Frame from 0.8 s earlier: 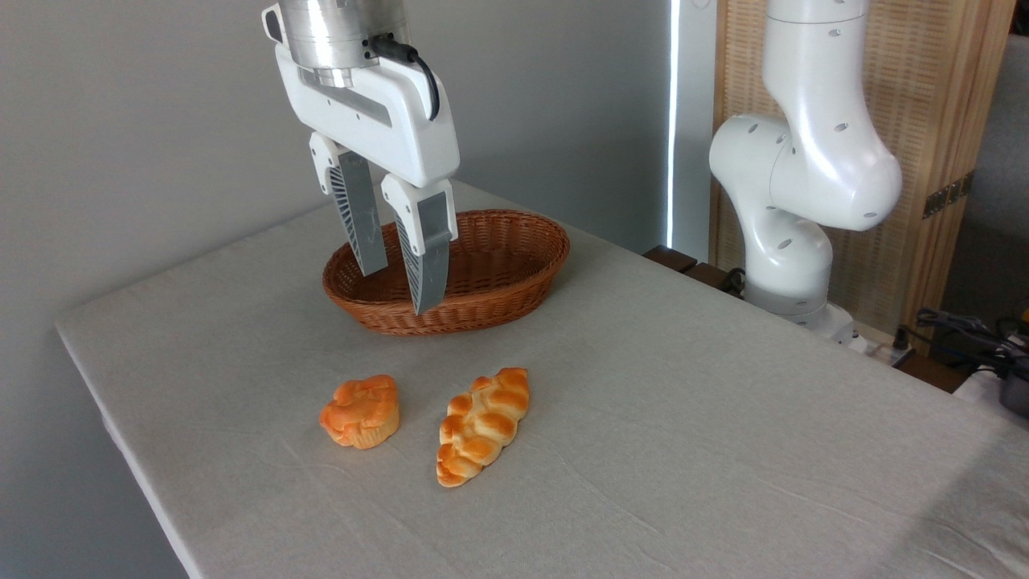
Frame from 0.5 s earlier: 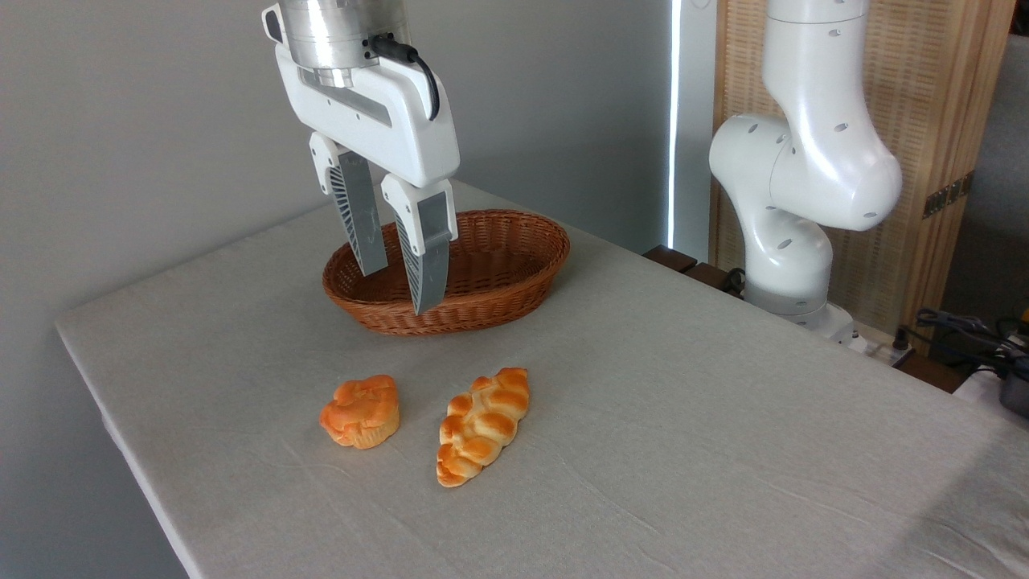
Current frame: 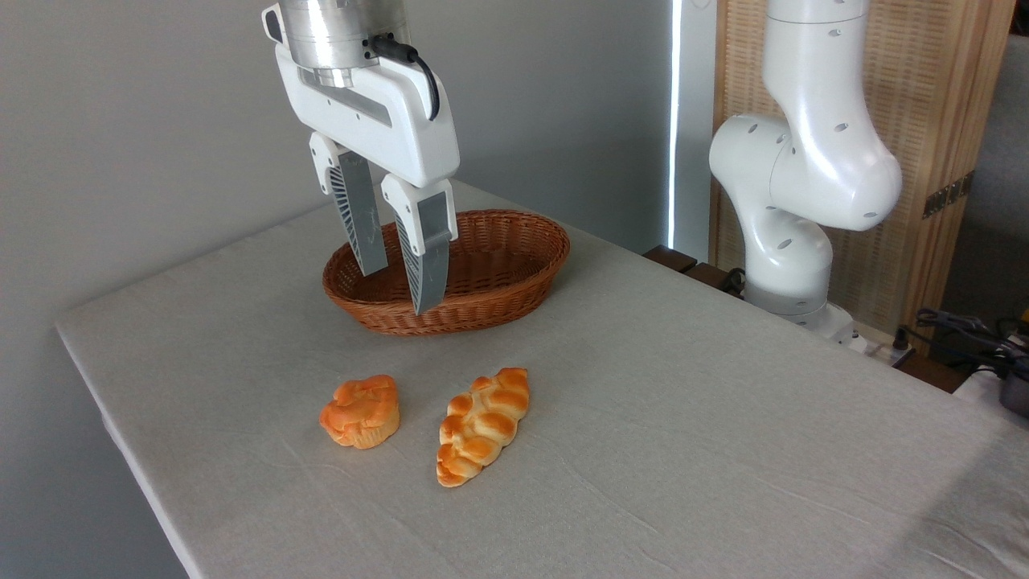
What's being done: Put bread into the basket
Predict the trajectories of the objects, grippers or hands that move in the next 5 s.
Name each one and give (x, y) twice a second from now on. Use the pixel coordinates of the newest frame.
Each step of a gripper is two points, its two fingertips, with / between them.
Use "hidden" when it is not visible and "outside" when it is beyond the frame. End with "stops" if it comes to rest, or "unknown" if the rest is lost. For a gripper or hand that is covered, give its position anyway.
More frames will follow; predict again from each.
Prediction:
round orange bread bun: (360, 412) (360, 412) (360, 412) (360, 412) (360, 412) (360, 412) (360, 410) (360, 408) (357, 405) (347, 396) (332, 355)
white gripper with gray fingers: (375, 272)/(428, 310) (368, 276)/(415, 315) (361, 280)/(402, 320) (355, 308)/(388, 349) (353, 362)/(371, 403) (355, 385)/(364, 424) (357, 390)/(364, 423) (357, 395)/(362, 418) (354, 394)/(360, 414) (341, 384)/(352, 403) (320, 339)/(341, 358)

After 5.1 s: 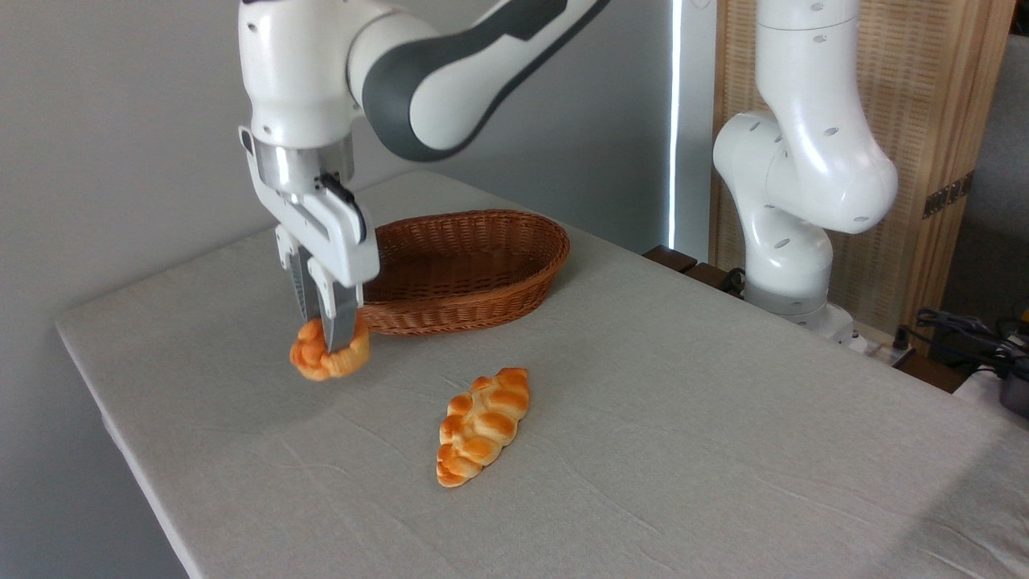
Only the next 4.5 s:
round orange bread bun: (330, 346) (323, 275) (364, 264) (394, 261) (406, 271) (415, 277) stops
white gripper with gray fingers: (317, 330)/(339, 349) (307, 264)/(336, 280) (347, 255)/(374, 268) (375, 253)/(401, 265) (379, 260)/(408, 275) (373, 260)/(410, 282) (364, 258)/(408, 287) (356, 257)/(407, 291) stops

